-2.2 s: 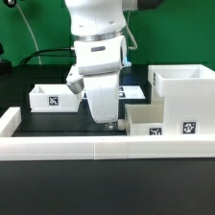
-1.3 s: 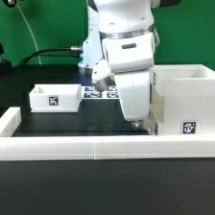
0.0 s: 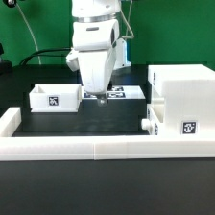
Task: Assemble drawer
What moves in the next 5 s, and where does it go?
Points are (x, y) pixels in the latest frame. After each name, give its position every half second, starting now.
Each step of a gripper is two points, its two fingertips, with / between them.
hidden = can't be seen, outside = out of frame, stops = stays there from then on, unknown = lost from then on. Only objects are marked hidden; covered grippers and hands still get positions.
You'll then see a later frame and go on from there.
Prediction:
white drawer with knob: (55, 98) (55, 98) (55, 98) (55, 98) (55, 98) (55, 98) (55, 98) (57, 99) (57, 99) (68, 93) (76, 88)
gripper: (102, 102)/(106, 89) (100, 103)/(109, 90) (78, 89)/(100, 81) (75, 86)/(102, 79) (68, 85)/(96, 83) (65, 97)/(92, 95) (63, 101)/(90, 99) (73, 100)/(82, 100) (77, 100)/(78, 100) (88, 91)/(89, 91) (94, 85)/(96, 85)

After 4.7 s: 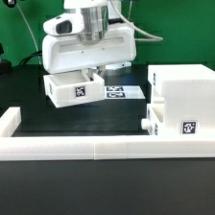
white drawer with knob: (74, 88) (77, 88) (89, 92) (96, 92) (108, 94) (116, 96) (122, 99) (127, 101) (131, 102) (134, 102) (137, 101)
gripper: (94, 85)/(95, 85) (94, 86)/(95, 85) (96, 87)/(97, 86) (94, 88)/(94, 87) (99, 90)/(99, 89) (102, 92)/(102, 91) (114, 97)/(114, 96) (117, 98)/(117, 97) (120, 97)/(120, 96) (121, 97)/(121, 96) (126, 98)/(126, 97)

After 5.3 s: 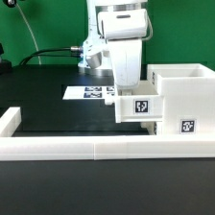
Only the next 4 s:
white drawer with knob: (138, 101) (143, 102) (143, 102) (142, 102) (141, 102) (141, 102) (144, 102) (157, 102) (168, 102)
gripper: (126, 98)/(126, 97) (130, 98)/(130, 98) (130, 101)/(129, 95) (125, 87)/(123, 78) (115, 84)/(113, 74) (88, 98)/(87, 86) (101, 107)/(101, 93) (113, 106)/(117, 92) (130, 110)/(134, 96)

